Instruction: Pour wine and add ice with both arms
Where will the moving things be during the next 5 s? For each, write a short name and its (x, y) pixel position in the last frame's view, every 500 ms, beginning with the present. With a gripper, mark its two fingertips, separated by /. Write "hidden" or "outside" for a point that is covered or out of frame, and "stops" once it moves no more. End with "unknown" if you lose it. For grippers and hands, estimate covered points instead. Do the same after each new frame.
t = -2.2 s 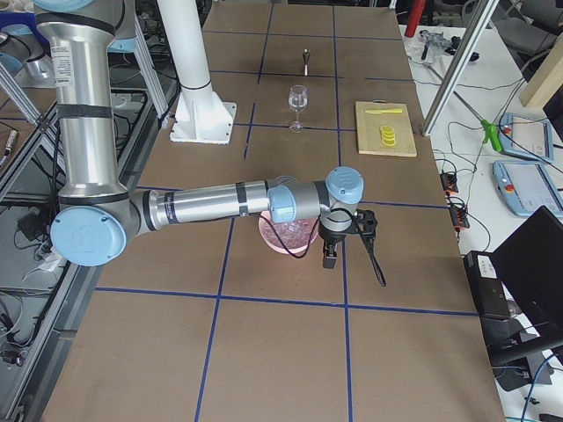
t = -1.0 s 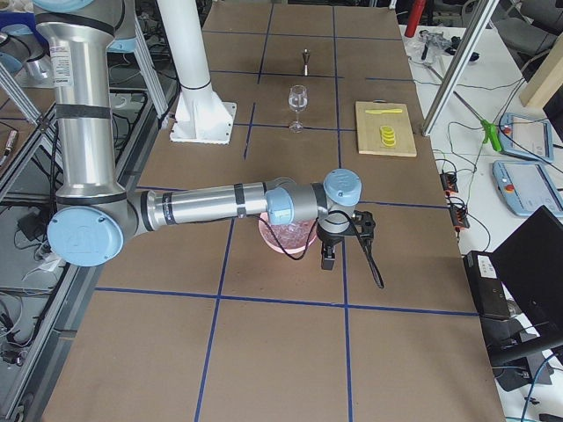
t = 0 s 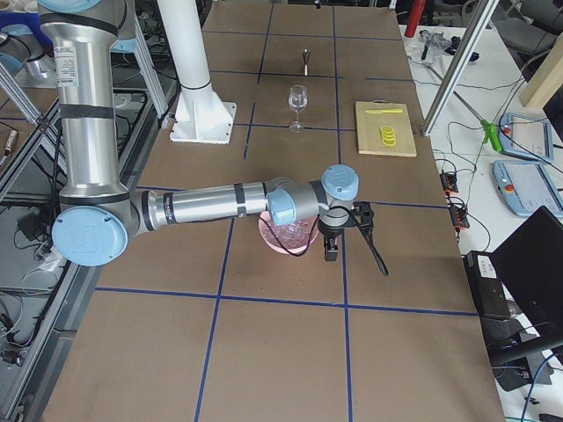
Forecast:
robot's left gripper: (323, 6)/(317, 10) (310, 31)/(305, 34) (301, 38)/(296, 41) (298, 39)/(294, 43) (293, 42)/(289, 47) (294, 53)/(290, 60) (299, 54)/(296, 62) (306, 52)/(304, 60) (307, 53)/(305, 62) (308, 55)/(306, 64) (308, 58)/(307, 65)

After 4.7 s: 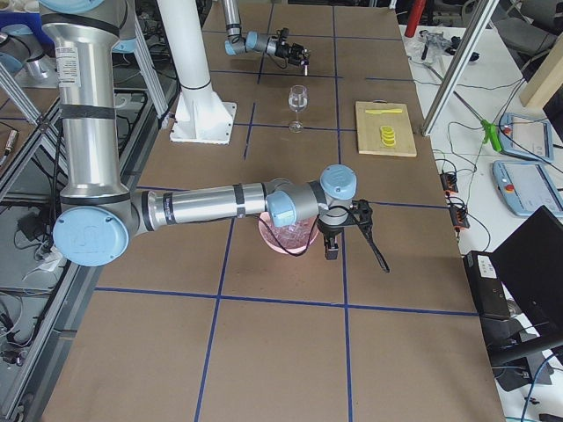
steel jigger: (306, 62) (306, 62) (306, 62) (307, 62) (308, 62) (314, 62) (318, 61) (320, 61) (321, 60) (317, 63) (312, 67)
robot's left gripper: (308, 56)/(306, 64) (308, 59)/(306, 66) (308, 61)/(306, 67) (307, 64)/(306, 67) (309, 63)/(308, 66) (317, 62)/(315, 65) (321, 65)/(319, 67) (323, 66)/(321, 69) (324, 64)/(321, 68) (317, 68)/(315, 72) (312, 72)/(310, 76)

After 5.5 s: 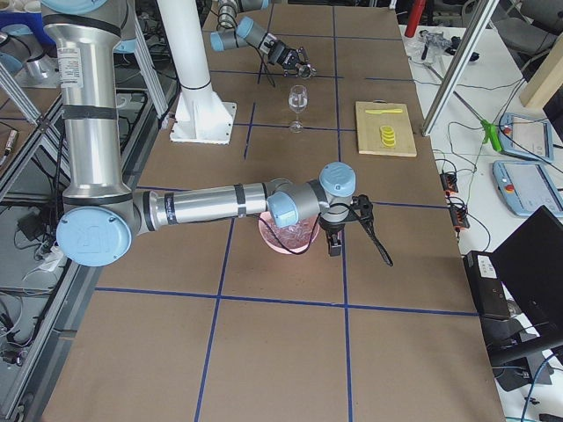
steel jigger: (307, 71) (307, 72) (306, 73) (306, 74) (306, 73) (306, 70) (307, 62) (308, 54) (309, 45) (308, 42) (307, 41)
robot's left gripper: (312, 74)/(309, 78) (313, 74)/(311, 78) (312, 75)/(309, 79) (311, 75)/(309, 78) (311, 75)/(309, 78) (312, 70)/(309, 74) (312, 65)/(310, 69) (311, 57)/(309, 61) (311, 47)/(310, 51) (310, 42)/(309, 45) (309, 43)/(308, 46)

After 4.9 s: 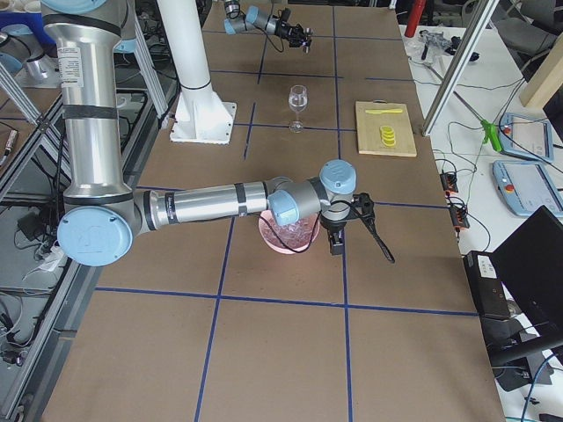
steel jigger: (307, 40) (307, 43) (306, 46) (305, 49) (306, 49) (306, 48) (306, 48) (305, 49) stops
robot's left gripper: (309, 43)/(308, 46) (308, 46)/(307, 49) (307, 49)/(306, 51) (307, 52)/(306, 54) (308, 50)/(307, 52) (308, 50)/(307, 52) (307, 50)/(307, 52) (306, 52)/(306, 54) stops

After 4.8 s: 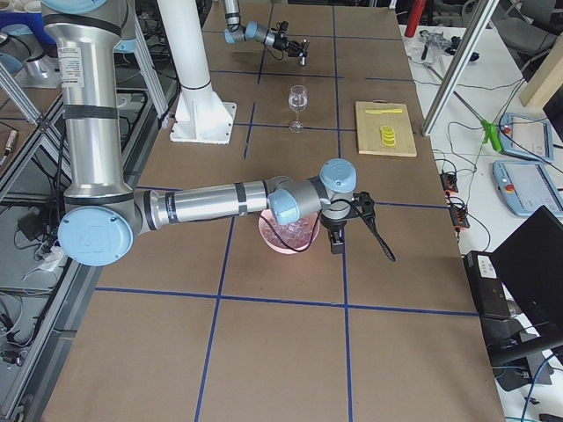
clear ice cube: (289, 233) (289, 233) (289, 233) (289, 233) (289, 233) (289, 233) (289, 233) (289, 233) (289, 233) (290, 231) (295, 218)
robot's left gripper: (305, 55)/(304, 57) (305, 54)/(304, 57) (304, 52)/(302, 59) (299, 49)/(294, 58) (289, 46)/(281, 55) (282, 40)/(274, 48) (285, 31)/(278, 37) (299, 25)/(295, 31) (303, 22)/(299, 28) stops
robot's right gripper: (328, 224)/(334, 249) (328, 224)/(334, 249) (328, 224)/(334, 249) (327, 223)/(333, 248) (324, 208)/(327, 232) (306, 200)/(309, 224) (294, 202)/(294, 225) (292, 212)/(289, 234) (292, 213)/(288, 234) (291, 221)/(288, 234) (294, 220)/(294, 225)

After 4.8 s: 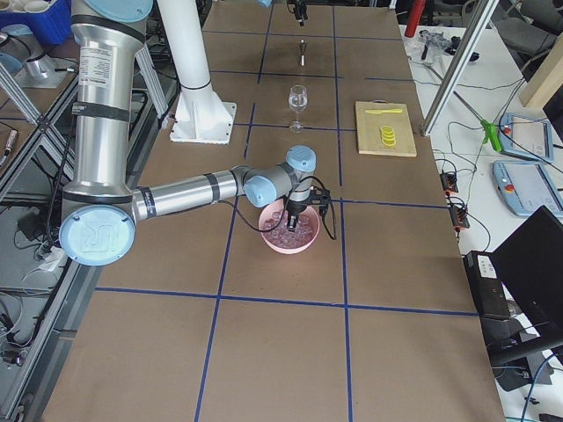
clear ice cube: (291, 229) (301, 201) (302, 162) (298, 118) (294, 98) (293, 86) (296, 86) hidden hidden hidden (298, 103)
robot's left gripper: (303, 21)/(300, 27) (303, 21)/(299, 27) (304, 23)/(300, 27) (316, 19)/(312, 25) (331, 4)/(326, 12) outside/(328, 7) outside/(327, 7) outside/(326, 7) outside/(324, 7) outside/(323, 6) outside/(317, 6)
robot's right gripper: (292, 224)/(291, 229) (300, 200)/(299, 205) (308, 157)/(306, 162) (301, 114)/(299, 119) (290, 88)/(288, 92) (293, 81)/(291, 86) (295, 82)/(293, 86) (299, 77)/(292, 91) (308, 92)/(300, 109) (322, 129)/(319, 148) (337, 169)/(339, 190)

